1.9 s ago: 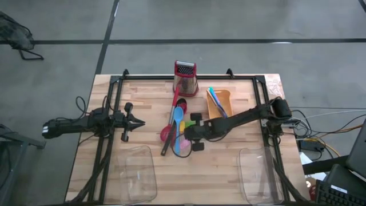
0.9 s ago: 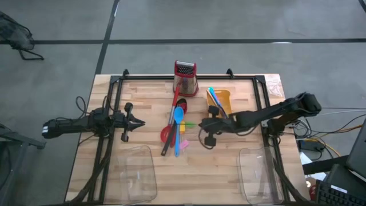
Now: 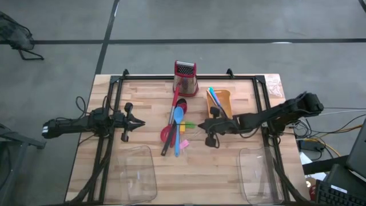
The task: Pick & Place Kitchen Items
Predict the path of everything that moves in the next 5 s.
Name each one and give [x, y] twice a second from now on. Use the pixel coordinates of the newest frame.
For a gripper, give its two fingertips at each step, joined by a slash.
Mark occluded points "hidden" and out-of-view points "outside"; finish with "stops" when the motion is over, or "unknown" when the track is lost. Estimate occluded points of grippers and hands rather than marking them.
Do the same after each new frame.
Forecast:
blue pen: hidden [181, 129] [181, 130] [181, 131] [182, 130] [182, 130] [182, 129] [182, 129] hidden hidden [215, 97]
robot's right gripper: [198, 126]/[198, 126] [195, 132]/[195, 132] [187, 135]/[188, 130] [183, 134]/[184, 128] [185, 128]/[185, 128] [186, 132]/[187, 129] [186, 131]/[187, 125] [187, 130]/[187, 126] [187, 127]/[187, 127] [190, 116]/[191, 115] [212, 98]/[212, 98]

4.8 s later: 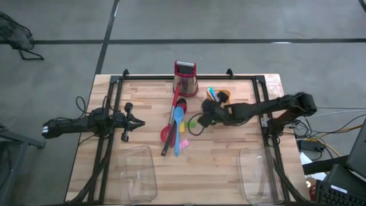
robot's right gripper: [204, 103]/[204, 102] [215, 97]/[216, 97] [217, 99]/[218, 98] [216, 99]/[218, 98] [207, 106]/[210, 103] [205, 127]/[205, 127] [202, 149]/[202, 149] [213, 132]/[213, 132] [223, 117]/[223, 117] [225, 121]/[225, 120] [228, 121]/[228, 121]

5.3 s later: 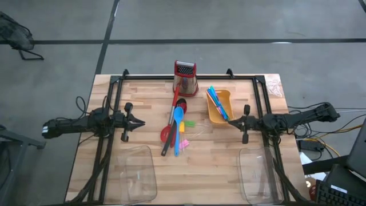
robot's left gripper: [145, 123]/[145, 125] [145, 123]/[145, 125] [145, 123]/[145, 125] [145, 123]/[145, 124] [145, 121]/[145, 123] [135, 114]/[135, 115] [147, 105]/[148, 110] [159, 103]/[162, 110] [173, 110]/[175, 117] [177, 117]/[180, 123] [173, 119]/[177, 125]

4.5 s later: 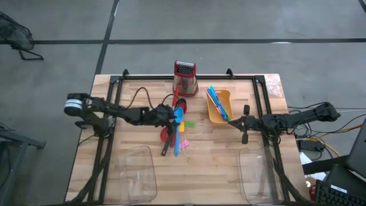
robot's left gripper: [177, 117]/[180, 123] [173, 119]/[177, 125] [176, 121]/[180, 127] [175, 121]/[179, 127] [175, 120]/[179, 126] [177, 122]/[179, 127] [181, 122]/[182, 126] [188, 125]/[190, 132] [182, 114]/[185, 121] stops

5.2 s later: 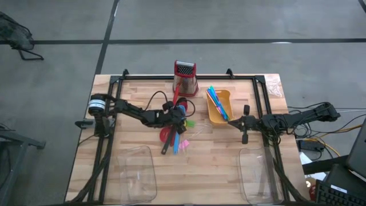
blue plastic spoon: [178, 128] [174, 124] [172, 122] [172, 122] [172, 122] [171, 122] [172, 122] [174, 121] [181, 130] [187, 138] [191, 144]
robot's left gripper: [182, 112]/[185, 118] [185, 117]/[185, 117] [187, 121]/[187, 122] [176, 118]/[177, 120] [170, 119]/[174, 126] [168, 119]/[171, 126] [169, 121]/[170, 124] [171, 121]/[172, 123] [175, 124]/[175, 126] [183, 136]/[183, 138] [187, 143]/[187, 145]
robot's right gripper: [228, 123]/[228, 123] [228, 123]/[228, 123] [228, 123]/[228, 123] [228, 123]/[228, 123] [228, 123]/[228, 123] [228, 123]/[228, 123] [228, 123]/[228, 123] [228, 123]/[228, 123] [228, 123]/[228, 123] [228, 123]/[228, 123] [231, 116]/[231, 116]

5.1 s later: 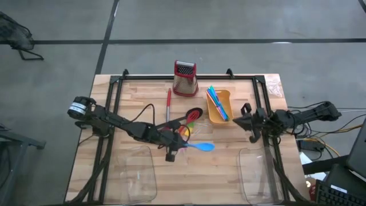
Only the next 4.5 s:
blue plastic spoon: [191, 145] [190, 146] [192, 140] [192, 138] [192, 137] [192, 140] [194, 141] [206, 138] [213, 142] [245, 152]
robot's left gripper: [187, 144]/[187, 146] [186, 144]/[185, 147] [187, 140]/[187, 142] [189, 138]/[189, 140] [189, 140]/[190, 142] [189, 142]/[190, 144] [190, 142]/[190, 145] [192, 136]/[192, 143] [193, 140]/[193, 149] [193, 140]/[193, 149]
robot's right gripper: [232, 121]/[232, 121] [217, 140]/[217, 139] [200, 147]/[200, 139] [195, 147]/[195, 138] [193, 141]/[191, 134] [195, 137]/[194, 133] [195, 137]/[195, 137] [207, 136]/[207, 135] [222, 147]/[223, 146] [248, 157]/[249, 157]

